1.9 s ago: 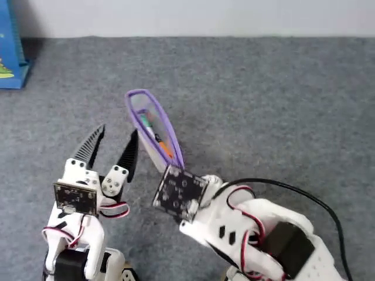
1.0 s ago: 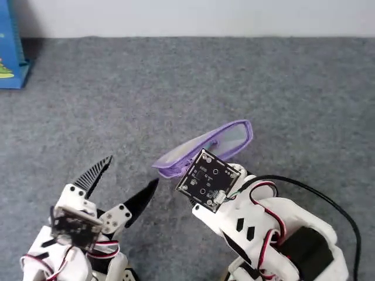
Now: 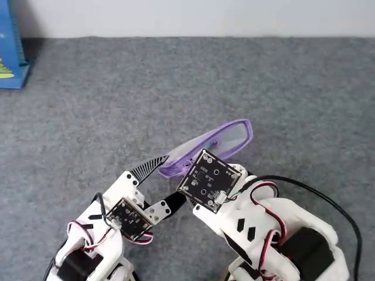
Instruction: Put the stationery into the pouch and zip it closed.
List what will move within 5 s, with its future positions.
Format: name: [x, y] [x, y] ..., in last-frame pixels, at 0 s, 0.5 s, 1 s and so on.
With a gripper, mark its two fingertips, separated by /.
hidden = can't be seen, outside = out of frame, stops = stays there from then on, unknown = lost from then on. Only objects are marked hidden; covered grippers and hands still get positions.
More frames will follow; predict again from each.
translucent pouch with purple zipper: [205, 149] [206, 144] [206, 143] [204, 140] [201, 136] [199, 135] [197, 139] [196, 143] [189, 145] [193, 149] [193, 149]
left gripper: [169, 155]/[193, 185] [177, 157]/[184, 172] [182, 161]/[185, 168] [174, 163]/[182, 173] [166, 164]/[180, 178] [163, 163]/[179, 178] [168, 158]/[180, 168] [172, 152]/[180, 159] [163, 162]/[172, 167] [163, 167]/[172, 172] [163, 167]/[171, 172]
right gripper: [186, 185]/[205, 171] [185, 178]/[204, 164] [185, 166]/[203, 153] [194, 147]/[209, 136] [202, 128]/[215, 118] [204, 120]/[216, 112] [197, 132]/[208, 122] [190, 143]/[201, 133] [204, 123]/[217, 110] [251, 81]/[257, 80] [249, 96]/[257, 94]

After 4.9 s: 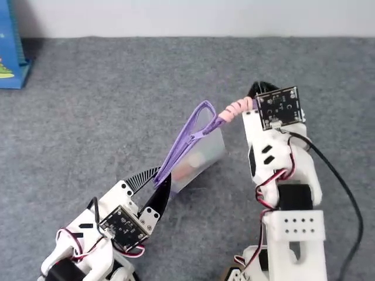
right gripper: [255, 82]/[261, 82] [224, 150]/[239, 140] [222, 148]/[235, 136] [220, 146]/[230, 132] [218, 145]/[227, 129] [218, 147]/[230, 131] [218, 149]/[233, 134] [213, 152]/[231, 136] [209, 142]/[226, 128] [214, 138]/[221, 130] [236, 118]/[244, 110]

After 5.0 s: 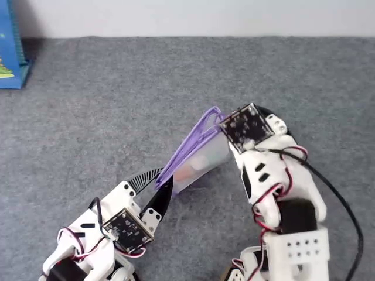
right gripper: [236, 118]/[244, 110] [265, 110]/[271, 107] [240, 140]/[254, 131] [220, 150]/[236, 137] [209, 145]/[224, 133] [226, 128]/[237, 120] [257, 112]/[264, 107] [275, 107]/[282, 103] [250, 130]/[264, 121] [231, 143]/[248, 131] [225, 138]/[240, 127]

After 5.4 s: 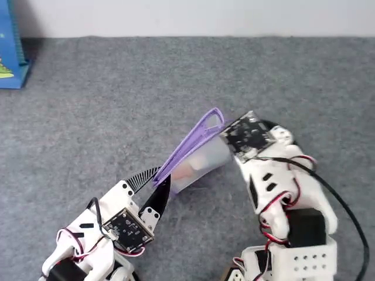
translucent pouch with purple zipper: [196, 153] [193, 150] [171, 134] [144, 133] [135, 138] stops
left gripper: [162, 166]/[171, 173] [160, 166]/[169, 172] [122, 150]/[150, 155] [91, 144]/[126, 148] [88, 152]/[108, 154] [96, 165]/[100, 166] [107, 177]/[111, 177] [111, 184]/[115, 184] [111, 188]/[115, 189] stops
right gripper: [243, 125]/[251, 119] [273, 119]/[280, 117] [250, 146]/[281, 130] [245, 160]/[284, 141] [243, 171]/[277, 157] [238, 181]/[257, 175] [242, 187]/[251, 185] [250, 197]/[256, 196] [251, 203]/[257, 202] stops

